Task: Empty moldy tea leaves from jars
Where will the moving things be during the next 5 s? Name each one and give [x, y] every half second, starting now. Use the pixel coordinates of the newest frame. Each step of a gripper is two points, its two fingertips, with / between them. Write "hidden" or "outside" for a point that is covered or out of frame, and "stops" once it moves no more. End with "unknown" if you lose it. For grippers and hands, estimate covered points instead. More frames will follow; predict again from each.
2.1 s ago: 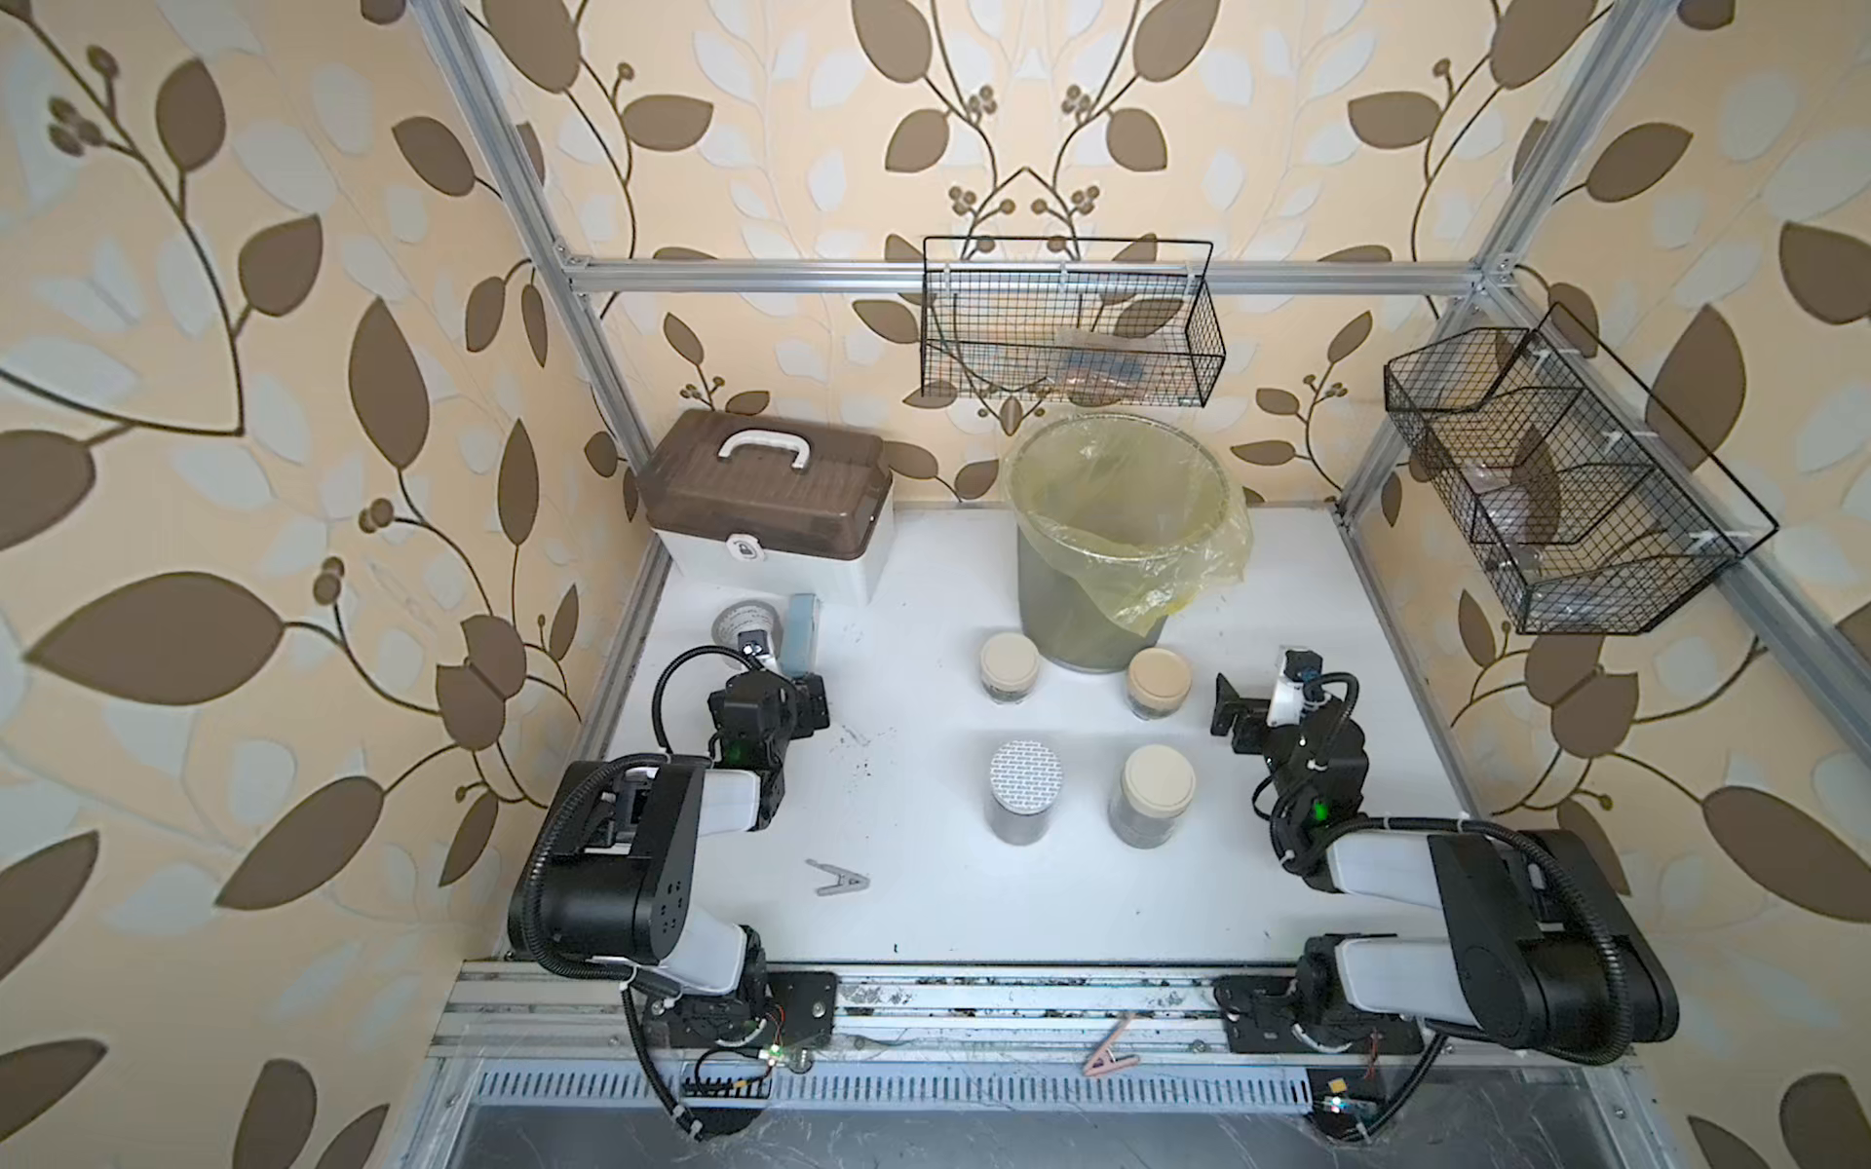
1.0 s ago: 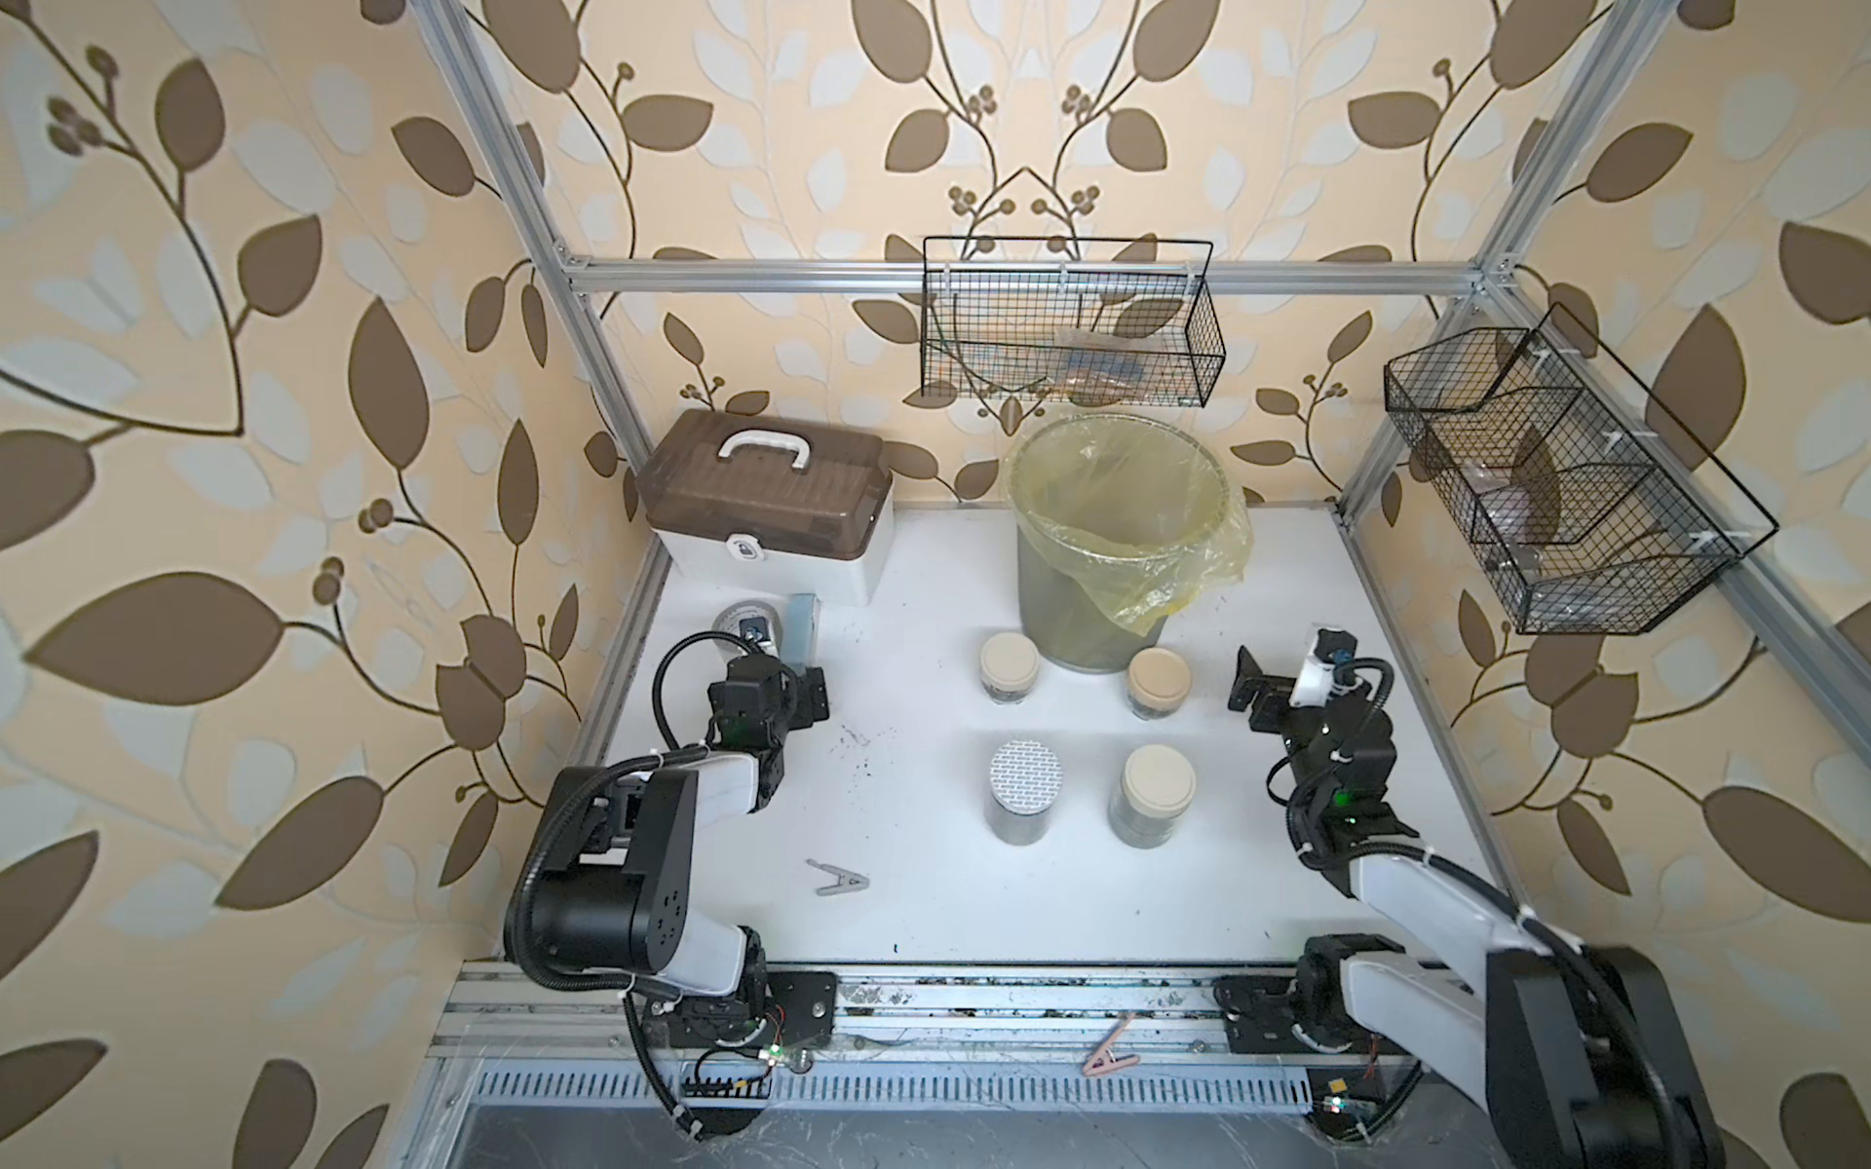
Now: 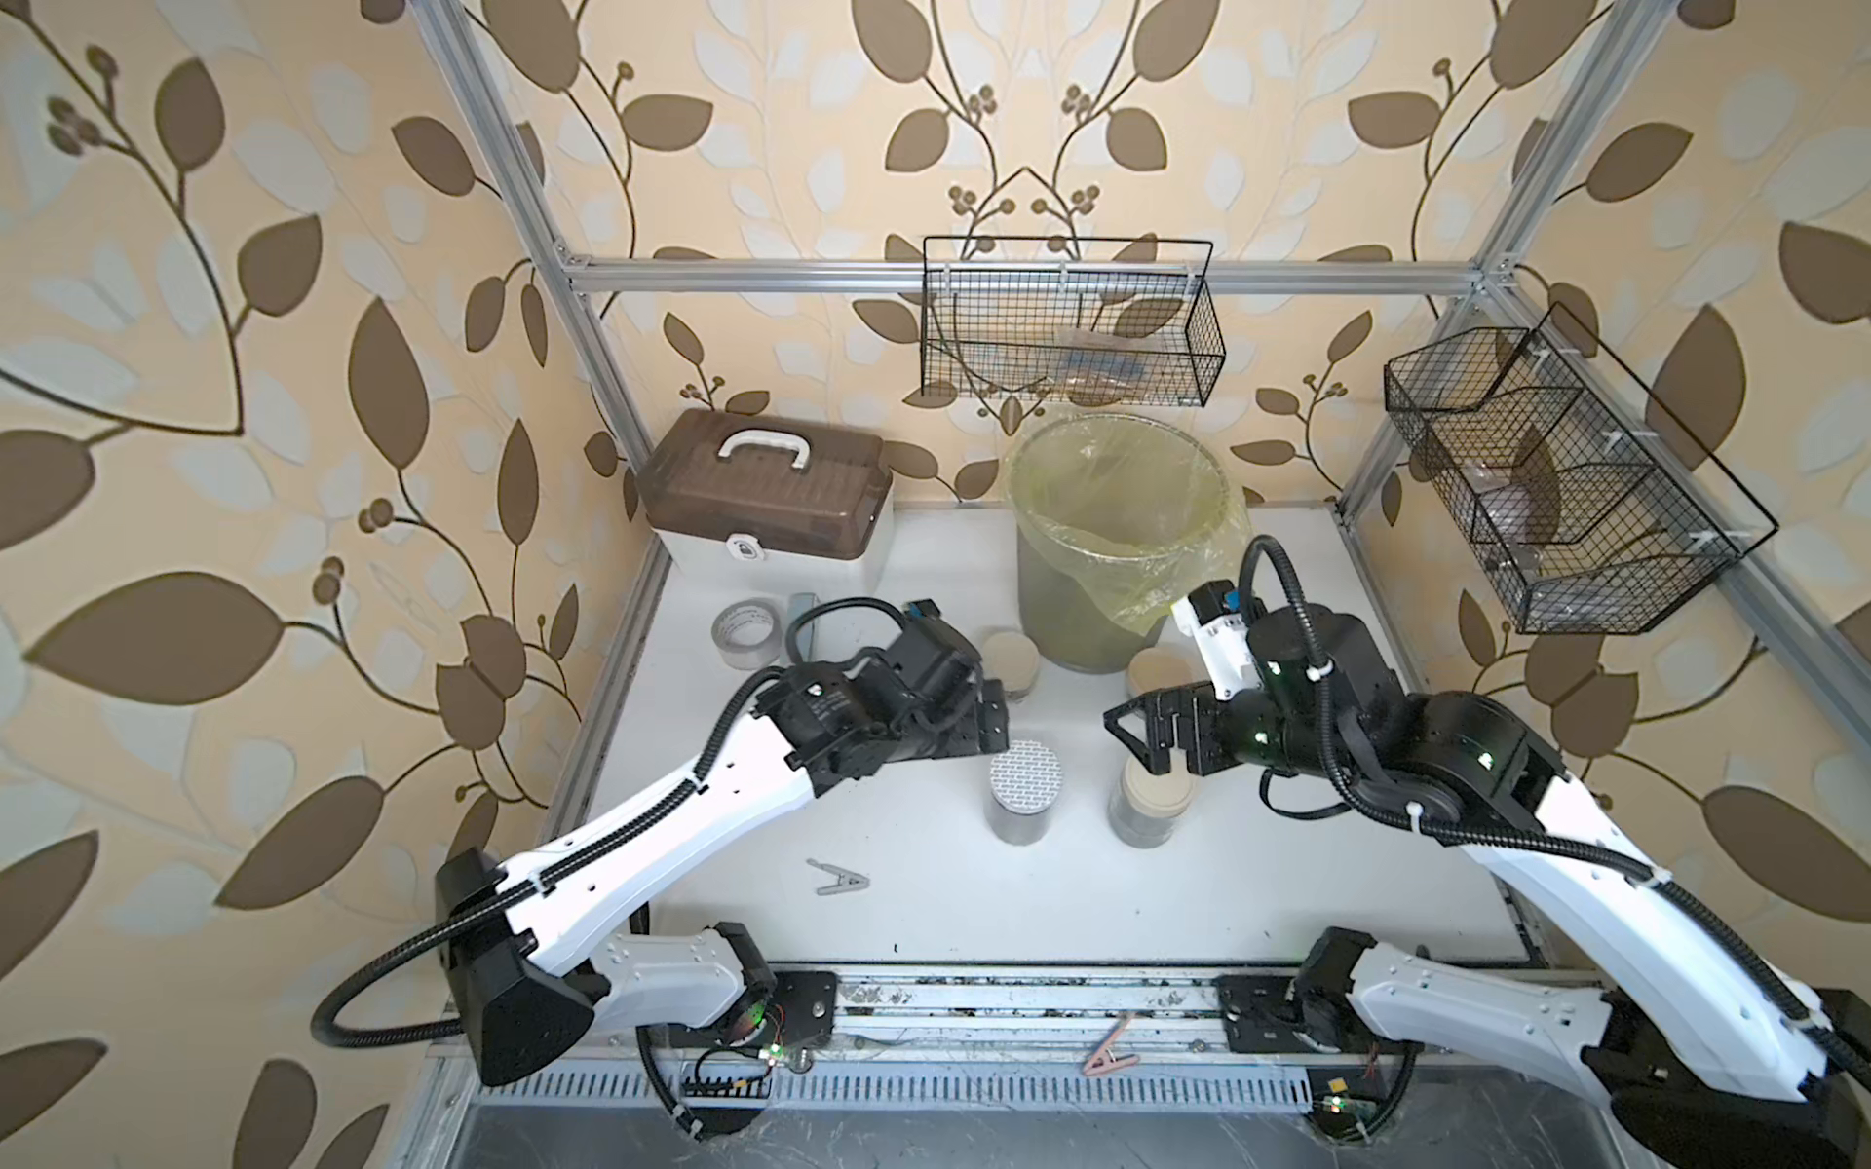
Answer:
clear glass jar: [1020, 798] [1020, 798] [1023, 798] [1026, 798] [1017, 675] [1044, 620] [1052, 609] [1061, 598] [1070, 587] [1092, 579] [1088, 592]
patterned jar lid: [1023, 774] hidden hidden hidden hidden [1000, 593] [1010, 582] [1019, 570] [1029, 558] [1059, 550] [1050, 566]
robot's left gripper: [925, 726]/[1005, 719] [993, 761]/[1072, 794] [989, 770]/[1058, 809] [999, 768]/[1062, 802] [961, 667]/[1034, 674] [973, 614]/[1043, 607] [993, 616]/[1060, 607] [990, 614]/[1053, 585] [981, 559]/[1053, 524] [972, 535]/[1036, 576] [1018, 544]/[1057, 615]
robot's right gripper: [1108, 721]/[1182, 705] [1178, 731]/[1257, 730] [1180, 726]/[1259, 726] [1182, 715]/[1260, 711] [1160, 701]/[1220, 640] [1077, 683]/[1114, 597] [1048, 665]/[1069, 597] [1039, 653]/[1070, 588] [1047, 629]/[1083, 565] [1077, 624]/[1113, 559] [1073, 644]/[1102, 577]

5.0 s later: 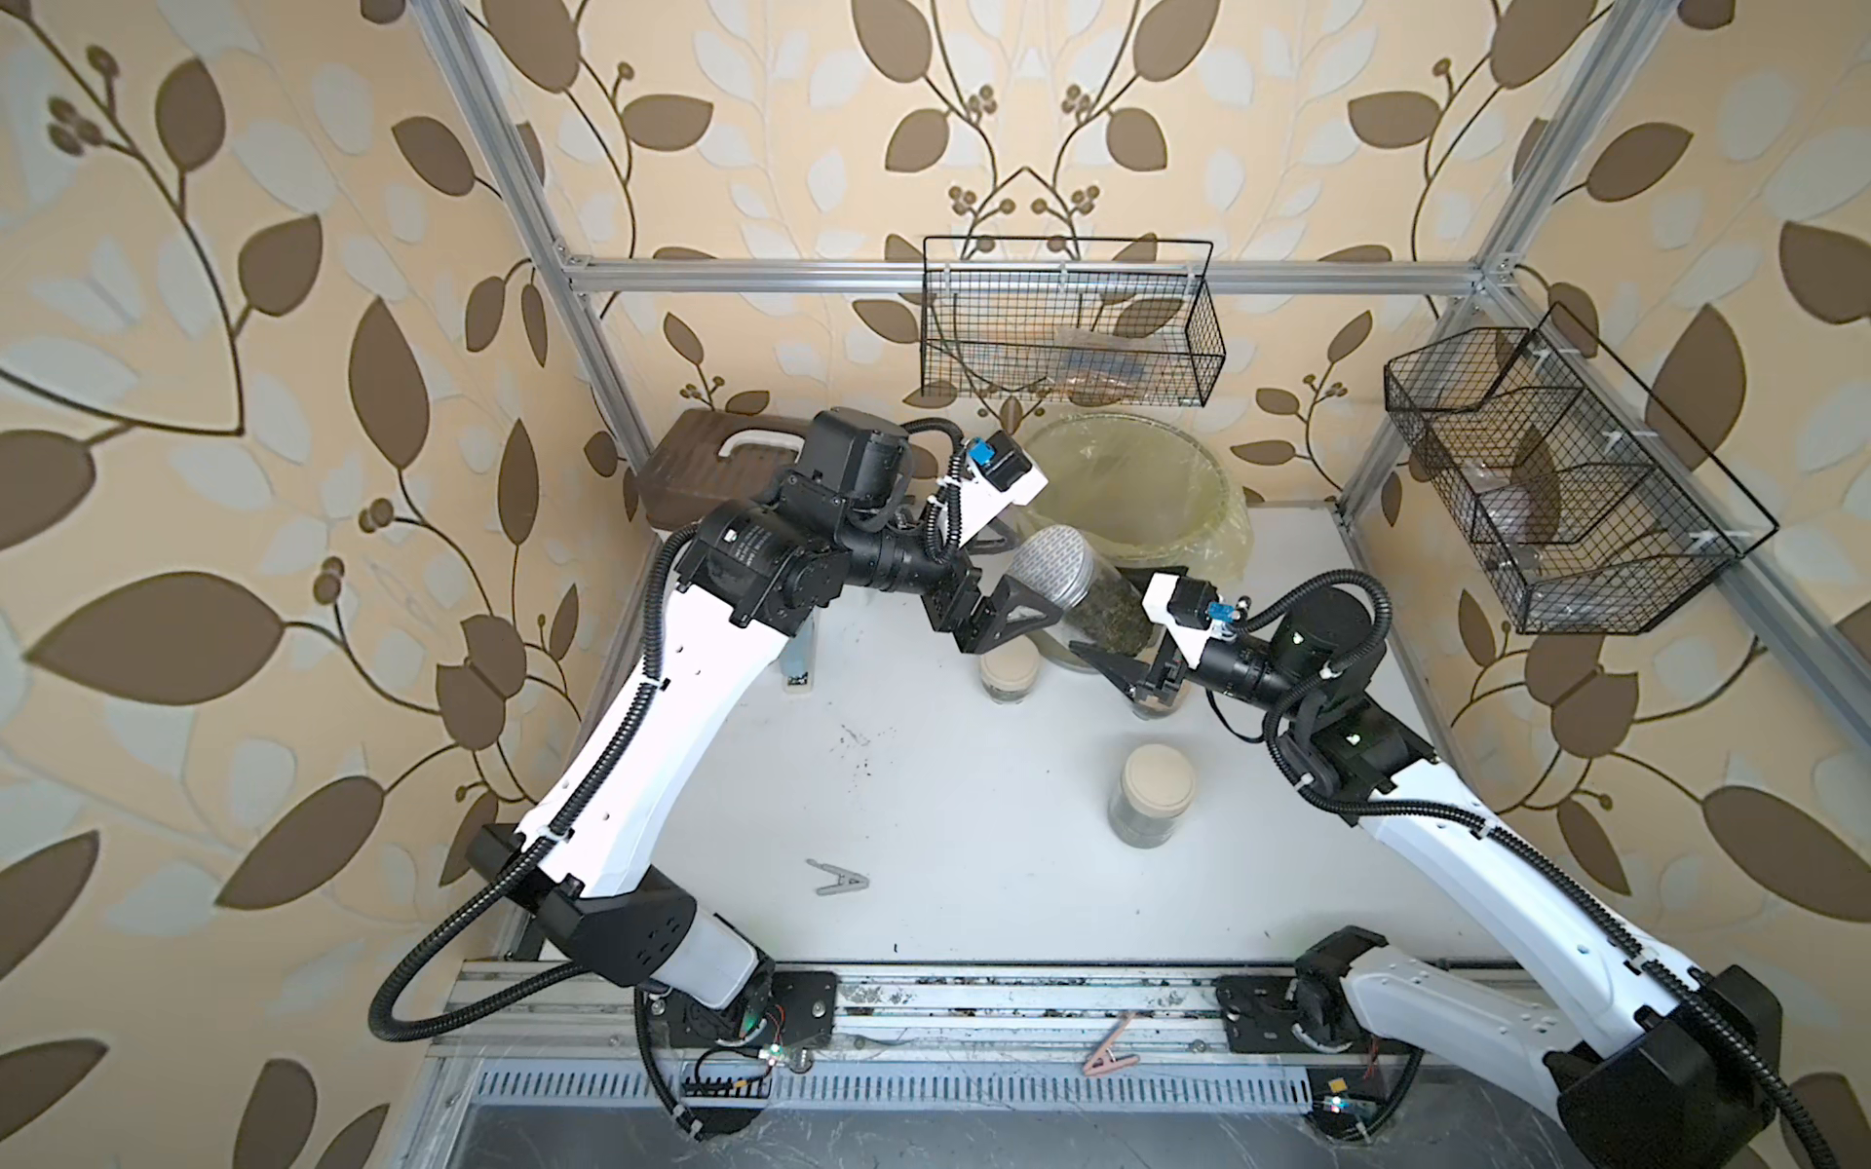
clear glass jar: [1088, 593] [1085, 593] [1086, 590] [1089, 575] [1085, 555] [1099, 548] [1131, 542] stops
patterned jar lid: [1049, 567] [1047, 567] [1049, 562] [1051, 541] [1030, 504] [1009, 468] hidden hidden [902, 678] stops
robot's left gripper: [1020, 545]/[1058, 615] [1040, 545]/[1072, 611] [1045, 549]/[1075, 601] [1034, 529]/[1084, 545] [1022, 523]/[1076, 483] [976, 469]/[1029, 424] [860, 615]/[920, 591] [861, 679]/[919, 662] [877, 677]/[935, 670] [874, 685]/[937, 677] [879, 650]/[947, 638]
robot's right gripper: [1072, 644]/[1101, 577] [1067, 648]/[1093, 579] [1067, 648]/[1093, 580] [1068, 615]/[1107, 551] [1068, 584]/[1116, 526] [1077, 587]/[1126, 530] [1113, 585]/[1171, 529] [1108, 600]/[1163, 543] stops

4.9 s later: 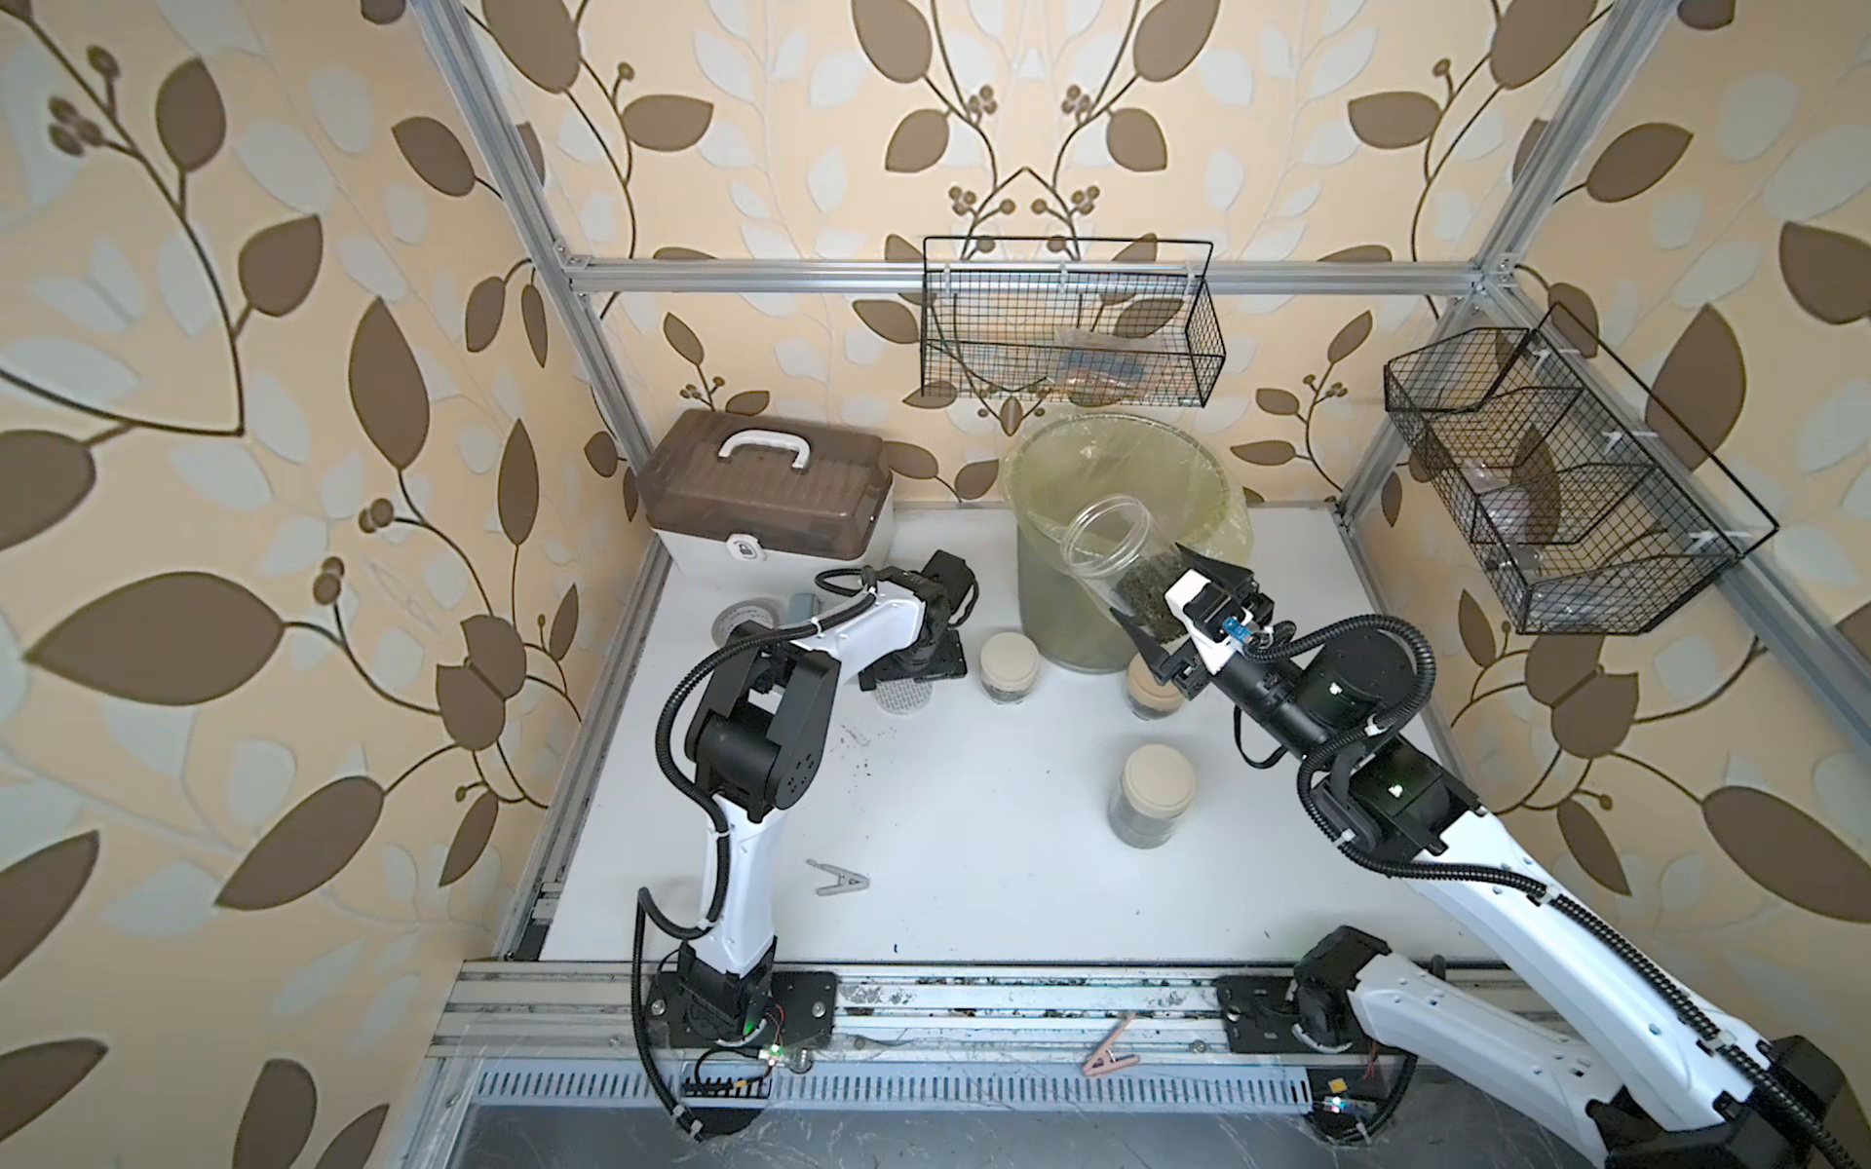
clear glass jar: [1128, 564] [1137, 529] [1133, 497] [1114, 485] [1096, 494] [1090, 485] [1067, 435] [1068, 435] [1074, 435] [1088, 434] [1124, 419]
robot's left gripper: [875, 679]/[940, 671] [911, 513]/[981, 481] [980, 459]/[1031, 436] [1041, 461]/[1097, 464] [1061, 463]/[1115, 465] [1055, 458]/[1103, 441] [1034, 421]/[1081, 382] [1036, 429]/[1080, 384] [1038, 431]/[1080, 384] [1038, 425]/[1079, 374] [1028, 401]/[1087, 352]
robot's right gripper: [1115, 609]/[1171, 553] [1117, 570]/[1174, 525] [1105, 532]/[1161, 495] [1085, 526]/[1136, 490] [1065, 539]/[1112, 498] [1056, 536]/[1118, 485] [1089, 533]/[1152, 476] [1072, 510]/[1130, 456] [1066, 473]/[1115, 424] [1068, 458]/[1106, 419] [1110, 439]/[1150, 404]

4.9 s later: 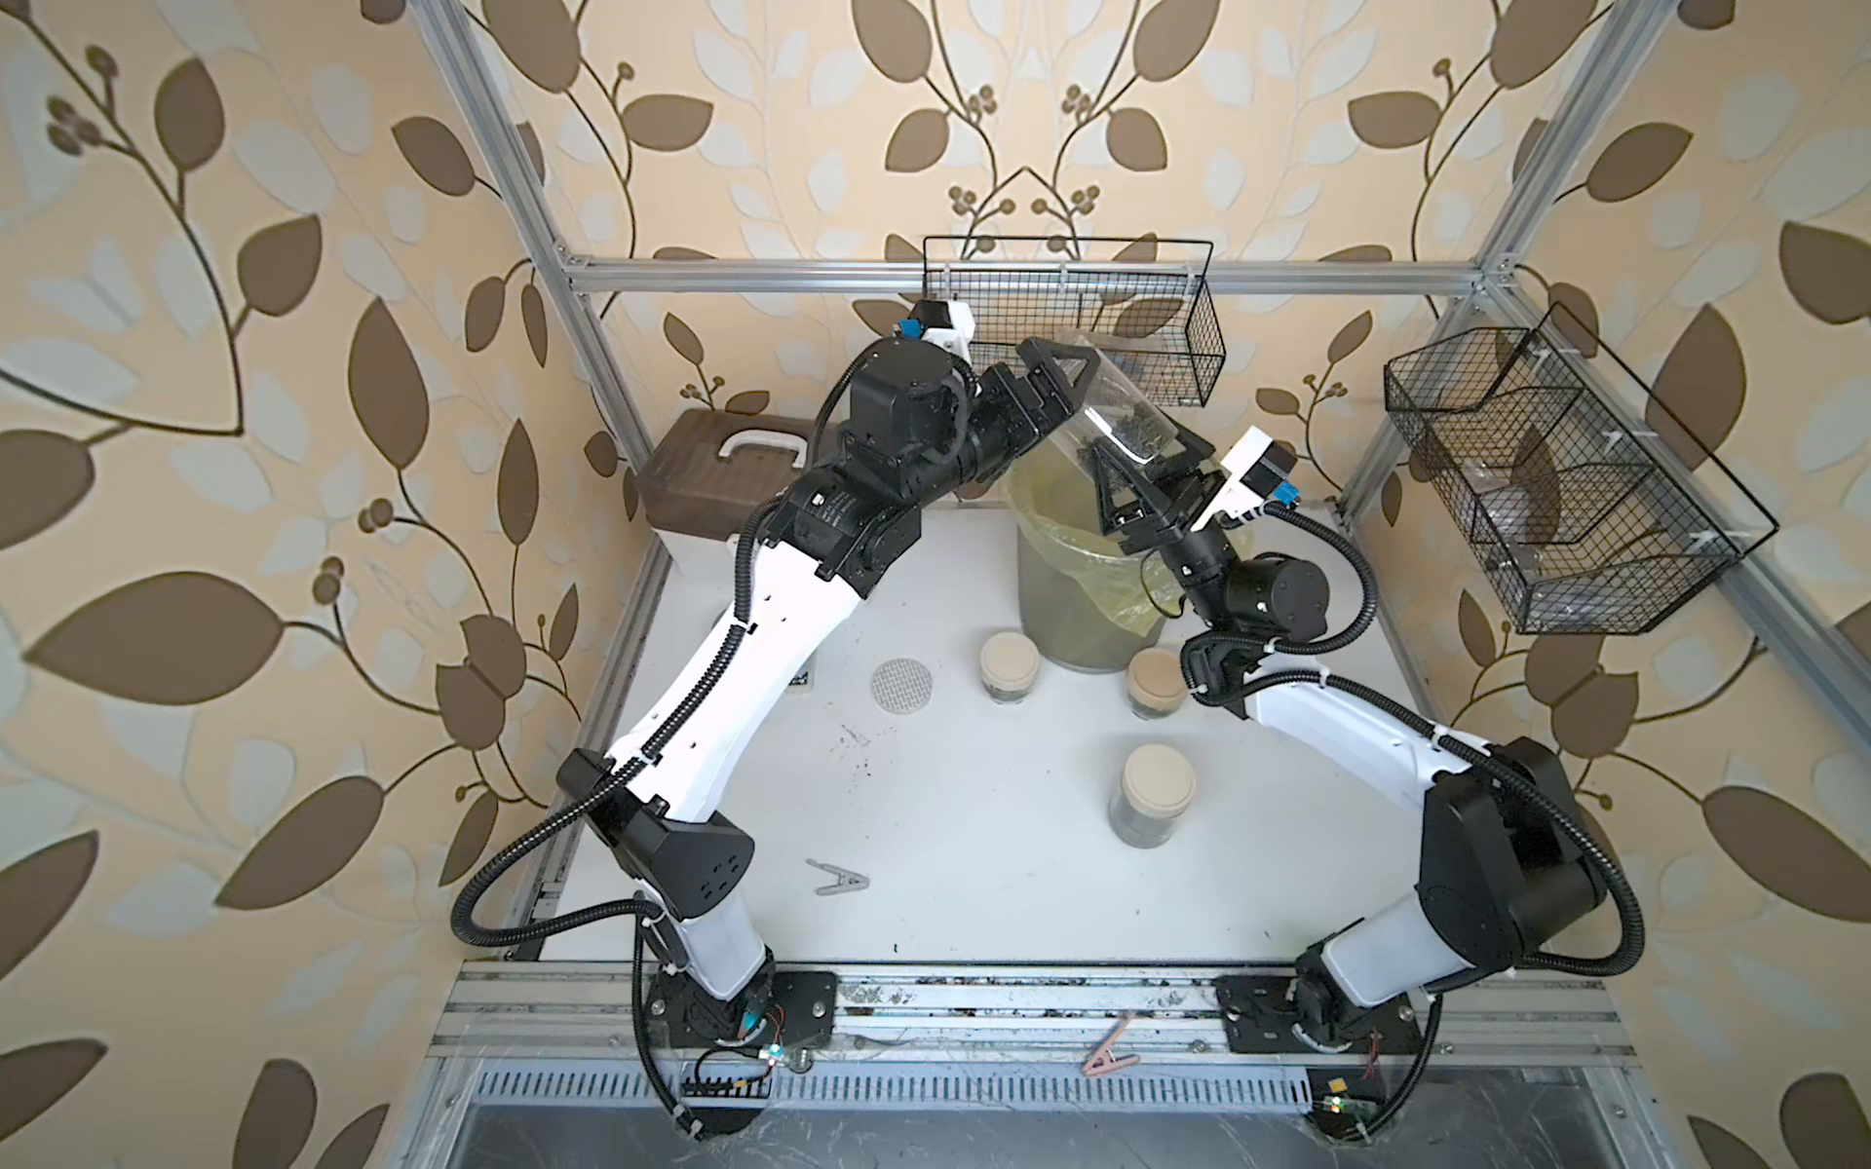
clear glass jar: [1114, 421] [1189, 404] [1179, 447] [1175, 466] stops
robot's left gripper: [1032, 409]/[1089, 356] [927, 372]/[1003, 351] [975, 441]/[1040, 461] [995, 445]/[1054, 470] [1011, 443]/[1065, 472] [1024, 434]/[1073, 474] stops
robot's right gripper: [1100, 443]/[1140, 406] [1187, 427]/[1238, 396] [1163, 460]/[1218, 449] [1165, 467]/[1221, 466] [1171, 456]/[1224, 459] [1158, 468]/[1212, 473] [1159, 466]/[1213, 472] [1137, 461]/[1194, 462] [1142, 465]/[1199, 467] [1156, 446]/[1216, 448] [1135, 475]/[1194, 473]

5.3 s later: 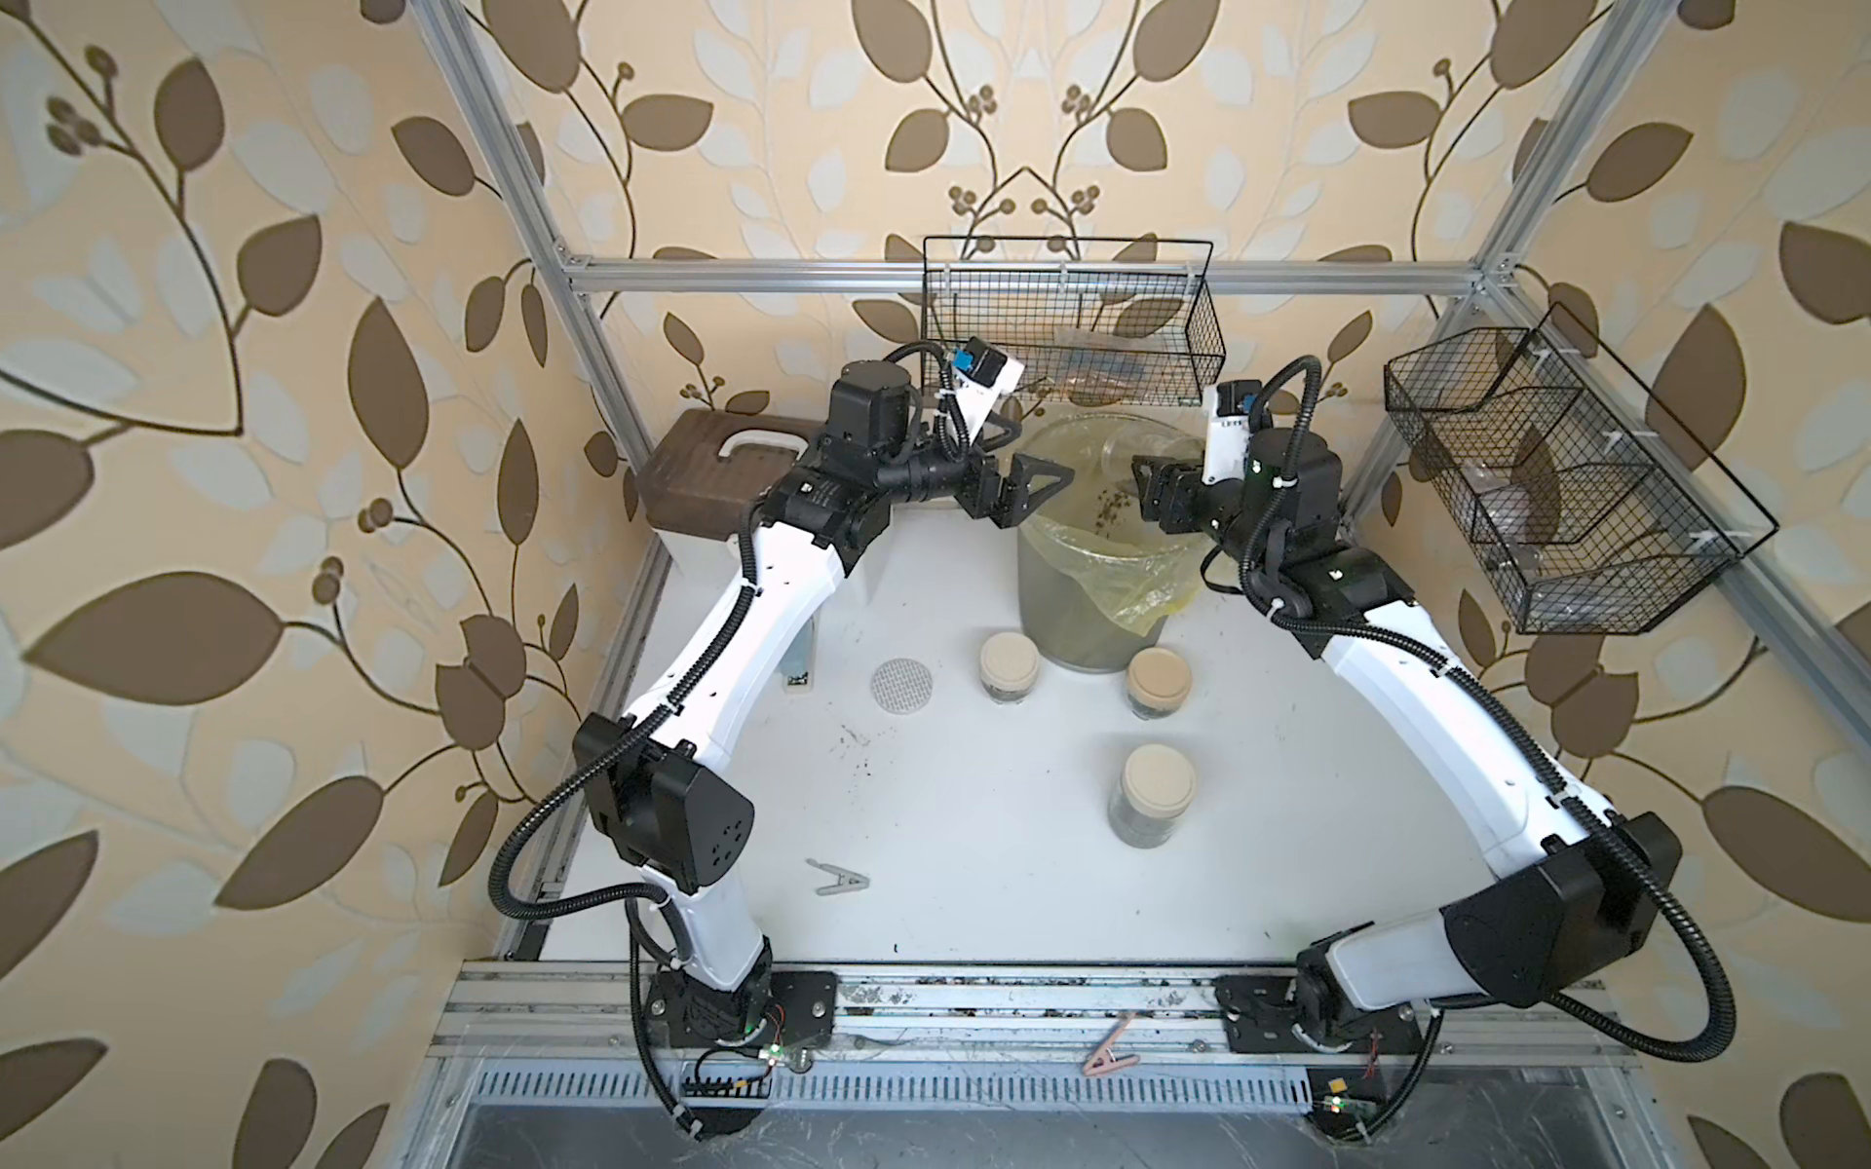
clear glass jar: [1158, 473] [1175, 459] [1154, 480] [1177, 463] [1199, 446] [1174, 463] [1163, 471] [1162, 459] stops
robot's right gripper: [1139, 462]/[1200, 459] [1157, 447]/[1218, 448] [1131, 471]/[1191, 468] [1137, 462]/[1197, 459] [1188, 431]/[1246, 439] [1145, 467]/[1202, 470] [1146, 461]/[1206, 461] [1155, 434]/[1216, 436] [1126, 459]/[1186, 454] [1129, 451]/[1191, 446] [1124, 437]/[1185, 434]

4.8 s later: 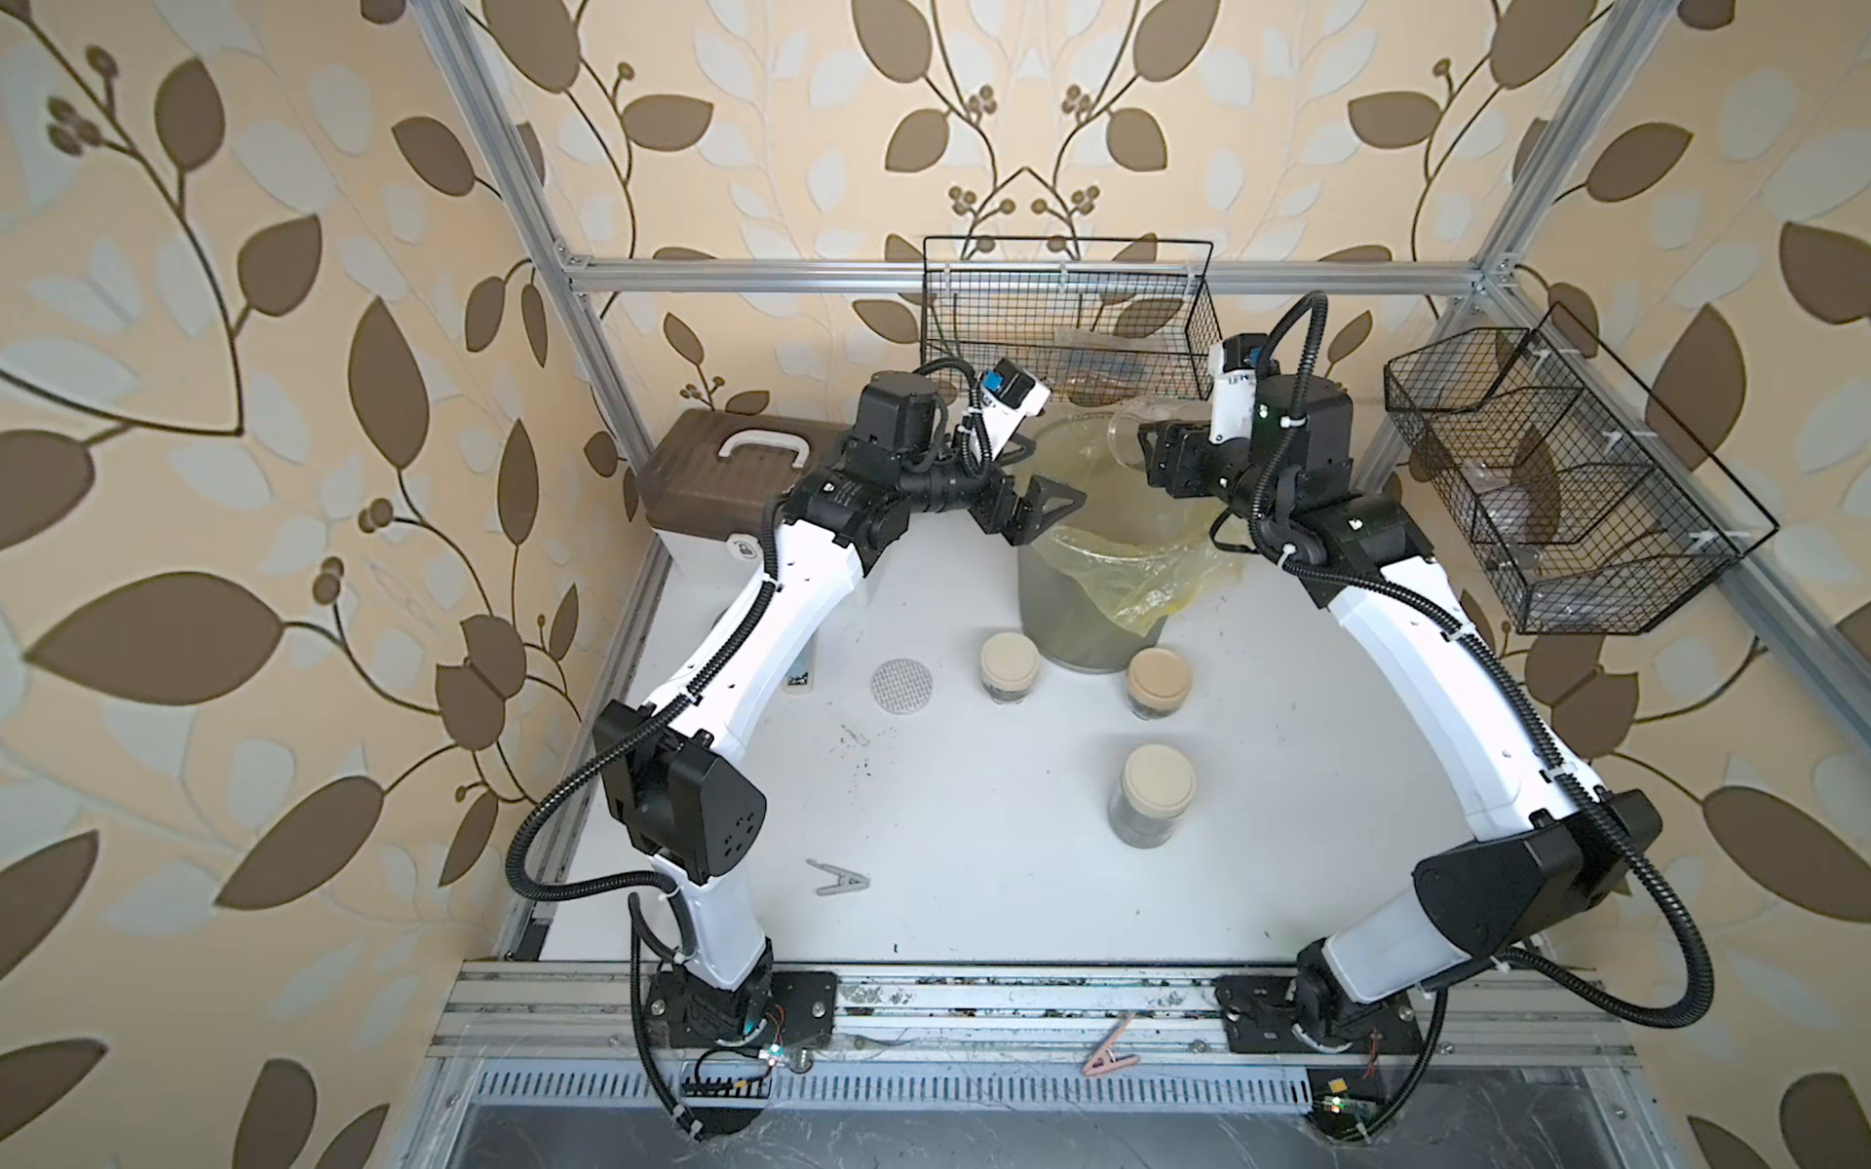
clear glass jar: [1161, 447] [1134, 476] [1134, 456] [1132, 480] [1148, 462] [1159, 437] [1168, 414] [1176, 390] [1173, 376] [1138, 389] [1131, 389]
robot's left gripper: [1037, 450]/[1083, 500] [1040, 453]/[1086, 506] [1043, 454]/[1088, 508] [1044, 453]/[1089, 507] [1048, 453]/[1093, 508] [1056, 374]/[1110, 425] [1072, 333]/[1108, 415] [1090, 332]/[1115, 423] [1092, 354]/[1113, 444] stops
robot's right gripper: [1144, 431]/[1206, 430] [1113, 466]/[1173, 461] [1119, 437]/[1186, 422] [1109, 475]/[1167, 472] [1121, 464]/[1181, 463] [1185, 340]/[1226, 369] [1185, 352]/[1211, 381] [1179, 359]/[1199, 387] [1168, 357]/[1186, 386] [1143, 369]/[1158, 396] [1134, 364]/[1143, 393]

